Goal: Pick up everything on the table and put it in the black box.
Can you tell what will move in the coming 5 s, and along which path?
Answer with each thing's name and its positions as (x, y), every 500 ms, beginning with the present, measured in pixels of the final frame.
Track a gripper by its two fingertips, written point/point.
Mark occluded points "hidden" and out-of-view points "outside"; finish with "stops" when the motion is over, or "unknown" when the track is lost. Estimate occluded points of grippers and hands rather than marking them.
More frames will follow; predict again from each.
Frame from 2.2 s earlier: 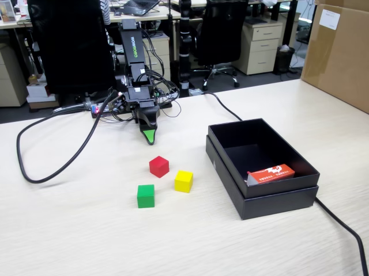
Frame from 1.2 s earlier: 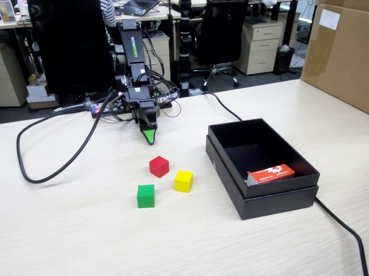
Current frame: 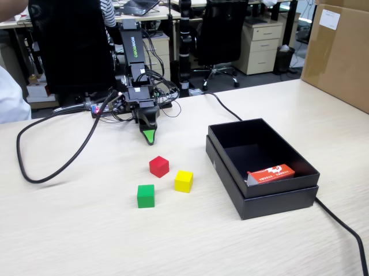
red cube: (159, 167) (159, 167) (159, 167) (159, 166) (179, 140) (221, 118) (238, 142) (238, 154) stops
black robot gripper: (151, 144)/(151, 144) (149, 144)/(155, 142) (157, 163)/(161, 171) (158, 164)/(161, 175) (177, 142)/(183, 149) (217, 121)/(228, 124) (234, 142)/(247, 145) (233, 146)/(251, 147) (205, 132)/(215, 131) (185, 163)/(189, 168) (182, 175)/(184, 185)

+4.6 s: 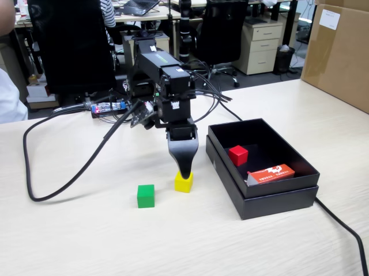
yellow cube: (184, 182) (184, 181) (184, 177) (214, 157) (251, 150) (261, 166) stops
green cube: (146, 196) (146, 196) (146, 196) (146, 196) (146, 196) (146, 196) (146, 196) (146, 196) (146, 196) (168, 185) (205, 167)
black robot gripper: (182, 171)/(186, 178) (182, 176)/(184, 187) (182, 176)/(183, 189) (211, 158)/(217, 166) (238, 145)/(253, 147) (220, 139)/(234, 138) (169, 137)/(172, 137) (140, 169)/(138, 179) (140, 190)/(139, 205) (164, 185)/(165, 199) (201, 168)/(207, 178)

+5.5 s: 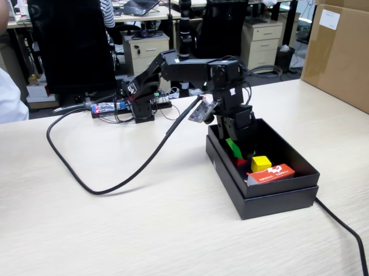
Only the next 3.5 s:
green cube: (243, 149) (242, 165) (243, 169) stops
black robot gripper: (238, 152)/(248, 157) (237, 156)/(253, 158) (203, 121)/(214, 112) (169, 115)/(171, 101) (157, 135)/(156, 128) (157, 143)/(158, 143) stops

